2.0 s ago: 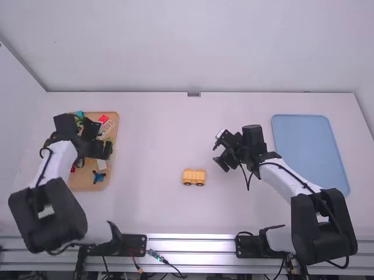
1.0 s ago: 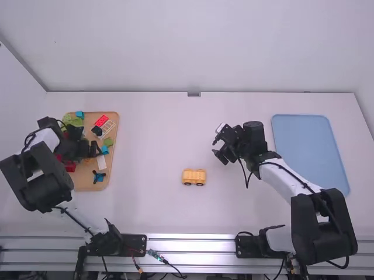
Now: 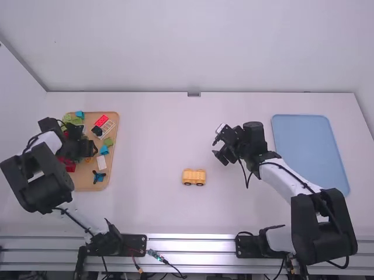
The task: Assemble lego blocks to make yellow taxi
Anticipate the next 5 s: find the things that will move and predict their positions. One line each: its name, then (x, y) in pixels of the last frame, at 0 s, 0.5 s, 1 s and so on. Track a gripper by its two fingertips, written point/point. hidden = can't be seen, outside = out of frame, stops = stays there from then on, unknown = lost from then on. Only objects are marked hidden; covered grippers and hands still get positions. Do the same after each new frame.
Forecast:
yellow lego roof block: (88, 159) (88, 159) (89, 158) (90, 157) (92, 156) (94, 150) (96, 144) (118, 142) (159, 144) (177, 144) (182, 144)
robot's left gripper: (83, 152)/(97, 151) (89, 153)/(103, 152) (87, 153)/(101, 152) (85, 159)/(97, 158) (86, 159)/(96, 159) (89, 160)/(95, 160) (95, 156)/(100, 156) (110, 141)/(116, 143) (164, 146)/(166, 152) (177, 141)/(179, 148) (188, 145)/(188, 151)
robot's right gripper: (213, 151)/(227, 132) (213, 151)/(227, 132) (213, 151)/(227, 132) (213, 151)/(227, 132) (213, 151)/(227, 132) (213, 151)/(227, 132) (210, 145)/(225, 128) (196, 140)/(209, 122) (188, 149)/(189, 129) (186, 156)/(182, 139) (185, 153)/(183, 137)

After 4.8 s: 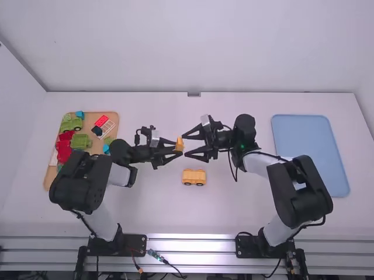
yellow lego roof block: (179, 144) (186, 143) (186, 142) (186, 143) (186, 144) (196, 136) hidden hidden (224, 177) (225, 181) (225, 181)
robot's left gripper: (181, 145)/(181, 151) (189, 144)/(189, 150) (188, 142)/(189, 148) (188, 143)/(189, 149) (188, 136)/(190, 156) (184, 143)/(191, 154) (166, 132)/(179, 146) (159, 125)/(175, 140) (158, 125)/(173, 140) (158, 125)/(173, 140) (160, 130)/(172, 147)
robot's right gripper: (185, 156)/(182, 139) (185, 151)/(183, 139) (187, 148)/(186, 139) (186, 147)/(185, 141) (186, 147)/(185, 141) (194, 135)/(194, 130) (205, 146)/(209, 144) (220, 167)/(223, 161) (222, 180)/(223, 174) (219, 189)/(225, 169) (215, 173)/(221, 151)

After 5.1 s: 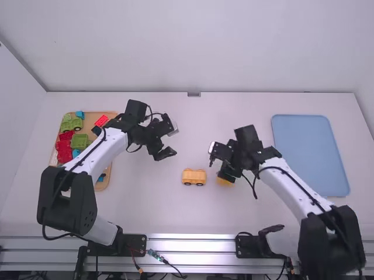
yellow lego roof block: (225, 181) (225, 181) (225, 181) (225, 181) (225, 181) (225, 180) (225, 180) (225, 179) (219, 177) (209, 176) (205, 171)
robot's left gripper: (166, 132)/(174, 151) (182, 151)/(182, 176) (188, 160)/(189, 184) (188, 165)/(189, 188) (188, 163)/(190, 187) (189, 163)/(190, 186) (188, 163)/(190, 186) (188, 164)/(190, 187) (187, 164)/(189, 187) (193, 163)/(193, 185) (197, 168)/(197, 184)
robot's right gripper: (217, 173)/(223, 149) (219, 180)/(229, 157) (221, 191)/(228, 170) (221, 188)/(225, 170) (222, 190)/(224, 173) (223, 184)/(224, 173) (224, 185)/(225, 174) (224, 182)/(225, 177) (220, 180)/(220, 174) (209, 179)/(209, 173) (205, 175)/(205, 169)

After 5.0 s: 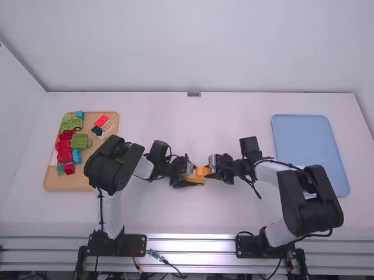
yellow lego roof block: (205, 171) (202, 172) (200, 172) (200, 172) (199, 171) stops
robot's right gripper: (205, 175)/(205, 169) (204, 174)/(204, 168) (197, 175)/(197, 169) (196, 174)/(196, 168) (195, 175)/(195, 169) (194, 174)/(194, 168) (193, 173)/(194, 168) (193, 177)/(194, 169) (194, 179)/(195, 166) (195, 179)/(196, 163) (210, 175)/(215, 154)

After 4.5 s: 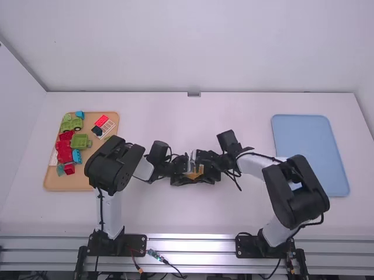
yellow lego roof block: (197, 170) (197, 170) (197, 171) (197, 171) (194, 172) (194, 172) (205, 166) hidden (302, 136) (296, 143) (292, 149)
yellow lego car base with wheels: (195, 174) (195, 174) (195, 175) (195, 175) (194, 175) (196, 175) (207, 170) hidden (299, 139) (293, 145) (289, 150)
robot's left gripper: (196, 168)/(197, 180) (196, 168)/(197, 180) (195, 163)/(196, 185) (186, 160)/(187, 183) (170, 148)/(173, 173) (166, 150)/(170, 175) (166, 149)/(171, 173) (169, 146)/(173, 170) (169, 141)/(175, 164) stops
robot's right gripper: (195, 179)/(196, 163) (210, 175)/(215, 154) (221, 174)/(227, 152) (205, 182)/(210, 159) (194, 181)/(195, 159) (191, 180)/(191, 168) (203, 176)/(205, 165) (243, 147)/(253, 138) (289, 129)/(303, 127) (284, 145)/(297, 146) (280, 149)/(301, 151)

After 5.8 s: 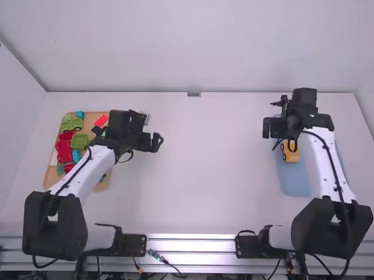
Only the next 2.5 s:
robot's left gripper: (141, 136)/(162, 140) (126, 130)/(145, 132) (120, 143)/(132, 143) (125, 166)/(128, 166) (126, 169)/(126, 169) (122, 163)/(122, 163)
robot's right gripper: (265, 129)/(291, 130) (256, 126)/(278, 126) (263, 127)/(278, 127) (271, 133)/(276, 133) (269, 153)/(269, 153) (265, 164)/(265, 164)

